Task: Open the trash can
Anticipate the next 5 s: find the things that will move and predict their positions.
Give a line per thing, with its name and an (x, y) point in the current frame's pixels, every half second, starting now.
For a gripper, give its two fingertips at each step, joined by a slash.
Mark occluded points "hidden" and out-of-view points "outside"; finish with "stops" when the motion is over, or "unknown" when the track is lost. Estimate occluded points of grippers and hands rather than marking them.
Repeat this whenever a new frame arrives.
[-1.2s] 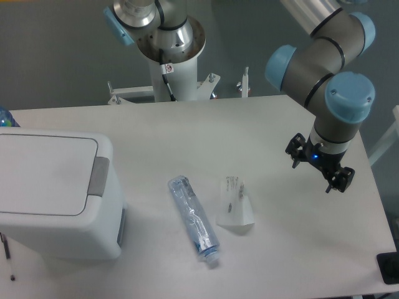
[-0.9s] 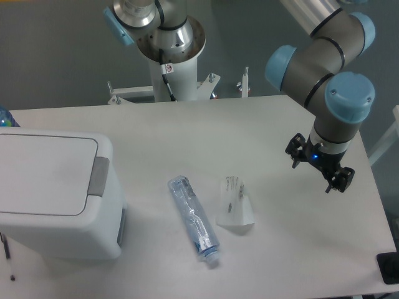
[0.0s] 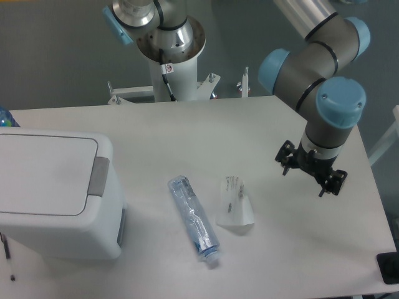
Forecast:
gripper: (323, 191)/(290, 170) (314, 202)/(276, 188) (314, 204)/(272, 195) (286, 218)/(238, 211) (267, 216)/(214, 209) (225, 201)/(171, 191) (184, 168)/(135, 159) (161, 182)/(112, 175) (155, 179)/(107, 172) (158, 183)/(111, 176) (158, 185)/(111, 179)

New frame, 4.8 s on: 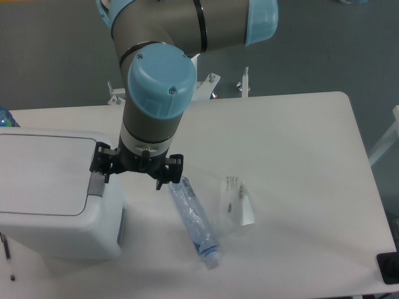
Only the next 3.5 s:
white trash can lid: (45, 175) (45, 175) (40, 173) (4, 154) stops
gripper: (158, 185)/(111, 179) (157, 185)/(110, 179) (153, 185)/(106, 178) (154, 185)/(107, 178) (154, 185)/(107, 178) (162, 188)/(114, 181) (215, 197)/(169, 189) (278, 199)/(237, 184)

